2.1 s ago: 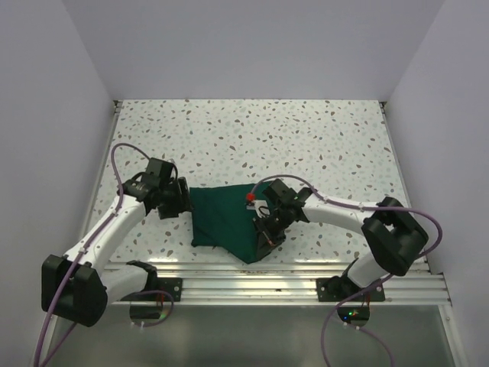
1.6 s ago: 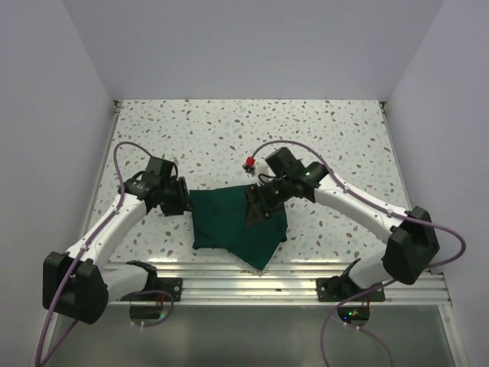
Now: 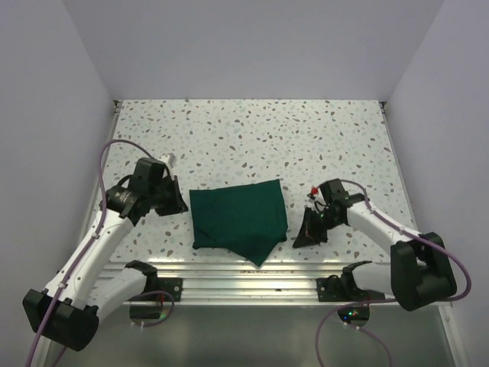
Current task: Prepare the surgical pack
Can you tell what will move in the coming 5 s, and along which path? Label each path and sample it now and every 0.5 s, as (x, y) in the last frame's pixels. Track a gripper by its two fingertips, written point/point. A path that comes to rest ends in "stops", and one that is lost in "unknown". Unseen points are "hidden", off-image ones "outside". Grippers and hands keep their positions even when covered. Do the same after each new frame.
dark green surgical cloth pack: (239, 219) (236, 213) (229, 203) (222, 194) stops
robot's left gripper: (187, 209)/(187, 209) (188, 204)/(197, 203) (192, 197)/(203, 199) (218, 216)/(231, 224) (220, 216)/(231, 227) (214, 210)/(220, 215) (217, 208)/(217, 208) (221, 202)/(221, 202) (224, 201)/(224, 201) (227, 203)/(227, 203) (229, 204)/(229, 204)
robot's right gripper: (293, 245)/(293, 245) (277, 246)/(277, 246) (264, 206)/(264, 206) (282, 195)/(292, 204) (285, 209)/(297, 218) (283, 208)/(293, 216) (264, 202)/(266, 204) (244, 190)/(244, 190) (229, 191)/(229, 191) (237, 196)/(242, 200) (238, 200)/(238, 200)

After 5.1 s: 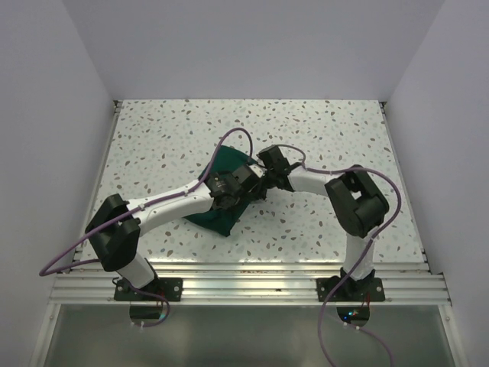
dark green surgical cloth pack: (222, 191) (223, 193) (223, 194) (223, 194) (223, 194) (223, 194) (229, 196) stops
robot's left gripper: (229, 205)/(229, 205) (232, 206)/(233, 206) (231, 195)/(243, 203) (235, 193)/(247, 200) (237, 197)/(246, 203) (237, 204)/(239, 205) (237, 213)/(238, 213) (240, 206)/(247, 210) (238, 205)/(249, 211) (238, 202)/(243, 205) (241, 204)/(241, 204)
robot's right gripper: (236, 200)/(236, 200) (243, 196)/(244, 197) (250, 182)/(263, 190) (240, 168)/(255, 179) (239, 168)/(253, 180) (244, 176)/(250, 181) (252, 186)/(258, 188) (261, 181)/(271, 185) (266, 181)/(276, 188) (268, 186)/(274, 191) (260, 202)/(260, 202)

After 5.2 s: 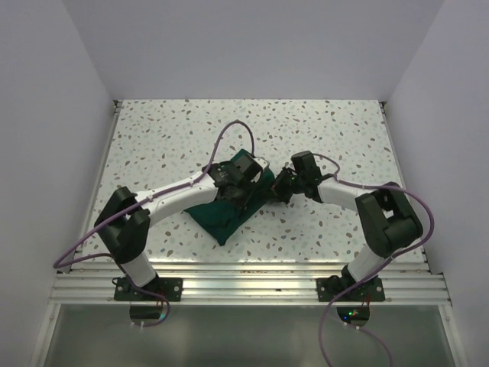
dark green surgical cloth pack: (232, 197) (231, 199) (229, 201) (228, 202) (229, 203) (230, 203) (230, 204) (231, 204) (232, 205) (235, 196) (241, 173)
robot's left gripper: (242, 203)/(242, 203) (244, 203)/(244, 203) (244, 205)/(244, 205) (245, 205)/(245, 205) (243, 207)/(252, 214) (248, 208)/(256, 214) (245, 222)/(252, 227) (250, 214)/(257, 218) (254, 224)/(260, 227) (251, 228)/(257, 231) (239, 204)/(246, 206)
robot's right gripper: (258, 196)/(258, 196) (254, 193)/(254, 193) (257, 189)/(257, 190) (249, 195)/(249, 195) (277, 184)/(279, 186) (260, 167)/(261, 168) (266, 197)/(267, 198) (264, 176)/(265, 177) (264, 193)/(265, 193) (267, 197)/(268, 198) (264, 189)/(266, 189)

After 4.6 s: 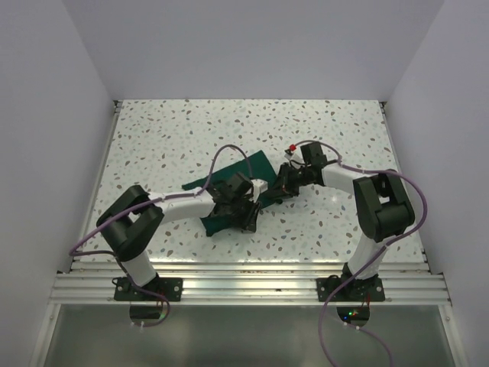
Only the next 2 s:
dark green surgical cloth pack: (235, 193) (244, 165) stops
robot's left gripper: (248, 226)/(254, 229) (239, 197)/(245, 199) (225, 206)/(233, 209) (204, 167)/(213, 166) (186, 163)/(201, 160)
robot's right gripper: (267, 196)/(268, 197) (263, 185)/(265, 186) (268, 178)/(269, 179) (271, 170)/(273, 172) (283, 193)/(305, 199)

